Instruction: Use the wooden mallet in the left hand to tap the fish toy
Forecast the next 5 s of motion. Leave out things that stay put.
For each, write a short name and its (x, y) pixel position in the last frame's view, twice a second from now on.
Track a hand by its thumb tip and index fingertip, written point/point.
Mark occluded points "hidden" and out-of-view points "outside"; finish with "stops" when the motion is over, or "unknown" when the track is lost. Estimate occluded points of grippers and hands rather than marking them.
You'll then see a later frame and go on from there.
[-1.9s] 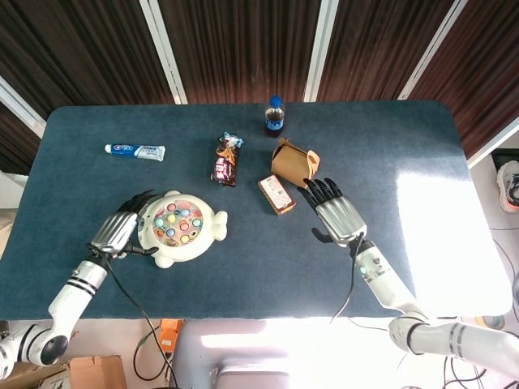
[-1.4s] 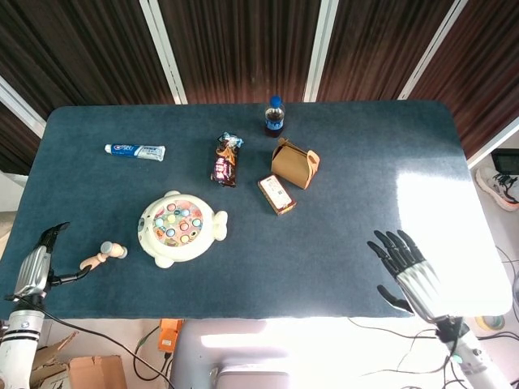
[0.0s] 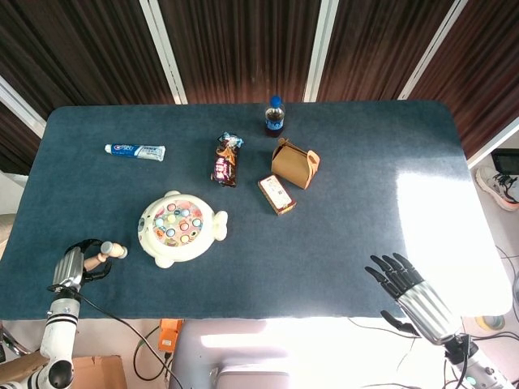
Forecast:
wooden toy mallet: (106, 254) (106, 254) (108, 254) (108, 254) (108, 254) (107, 254) (107, 254) (105, 251) (104, 244) (113, 232) (135, 216)
left robot hand: (110, 263)/(103, 242) (114, 259)/(108, 242) (114, 259)/(109, 241) (113, 259)/(109, 242) (112, 259)/(108, 243) (112, 259)/(108, 243) (111, 259)/(107, 243) (109, 255)/(103, 241) (108, 248)/(100, 234) (118, 235)/(108, 220) (140, 220)/(132, 204)

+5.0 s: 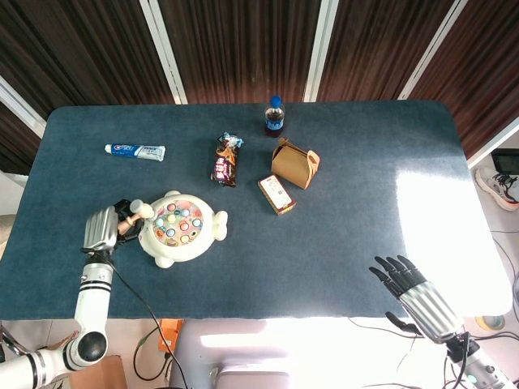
wooden toy mallet: (135, 216) (157, 214) (163, 214) (168, 209) (178, 206) (183, 210) (170, 211) (138, 234) (121, 256) (125, 266) (127, 270)
left robot hand: (140, 220)/(132, 204) (158, 218)/(152, 203) (163, 220)/(158, 205) (169, 215)/(163, 200) (179, 211)/(173, 195) (183, 214)/(178, 199) (170, 216)/(165, 200) (139, 240)/(135, 223) (123, 261)/(119, 245) (127, 272)/(124, 252) (127, 277)/(127, 255)
right robot hand: (386, 312)/(369, 268) (390, 312)/(373, 267) (391, 313)/(375, 268) (392, 313)/(376, 268) (394, 313)/(378, 267) (396, 313)/(380, 267) (395, 315)/(379, 269) (391, 316)/(375, 270) stops

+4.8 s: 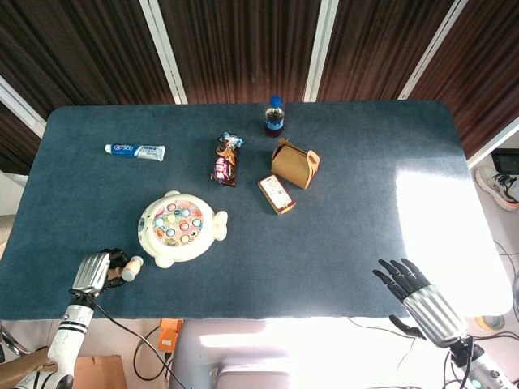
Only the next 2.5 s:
left robot hand: (124, 280)/(125, 254) (131, 274)/(130, 255) (132, 269)/(126, 248) (131, 273)/(128, 237) (123, 280)/(116, 234) (84, 289)/(69, 235)
right robot hand: (389, 316)/(373, 271) (390, 317)/(373, 271) (391, 317)/(374, 271) (391, 317)/(375, 271) (394, 314)/(379, 268) (409, 303)/(400, 256)

